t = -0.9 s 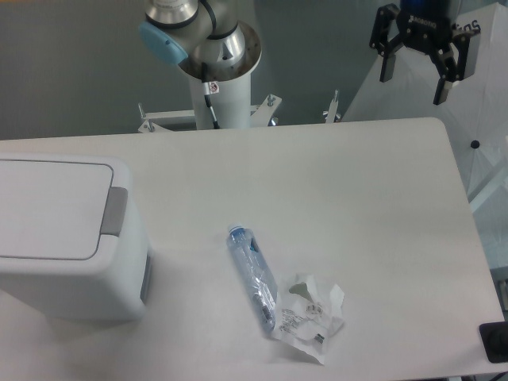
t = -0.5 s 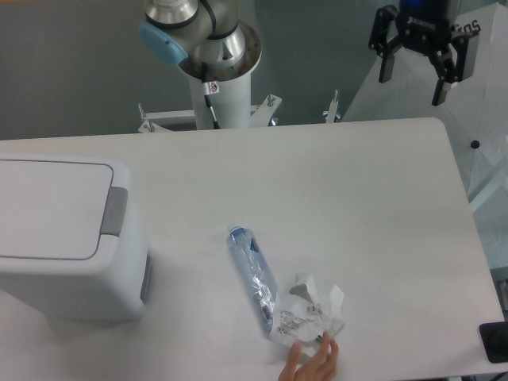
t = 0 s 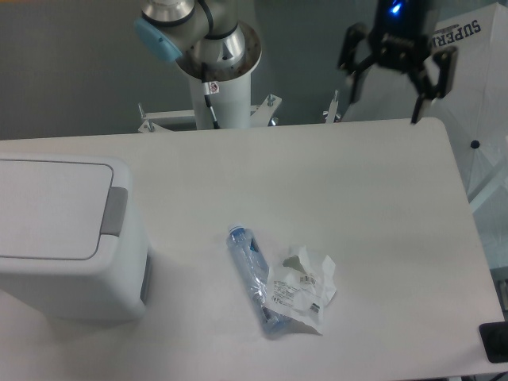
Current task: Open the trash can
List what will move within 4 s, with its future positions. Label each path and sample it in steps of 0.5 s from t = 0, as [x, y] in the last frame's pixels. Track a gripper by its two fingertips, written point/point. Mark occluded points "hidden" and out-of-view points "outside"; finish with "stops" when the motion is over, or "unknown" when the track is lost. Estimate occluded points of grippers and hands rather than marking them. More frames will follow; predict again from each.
white trash can lid: [52, 210] [52, 210] [52, 210] [52, 210] [52, 210] [52, 210] [52, 210] [33, 189] hidden
gripper: [415, 117]/[358, 99] [356, 168]/[290, 158] [260, 202]/[196, 192] [199, 215]/[137, 206] [181, 222]/[120, 212] [182, 223]/[123, 214] stops

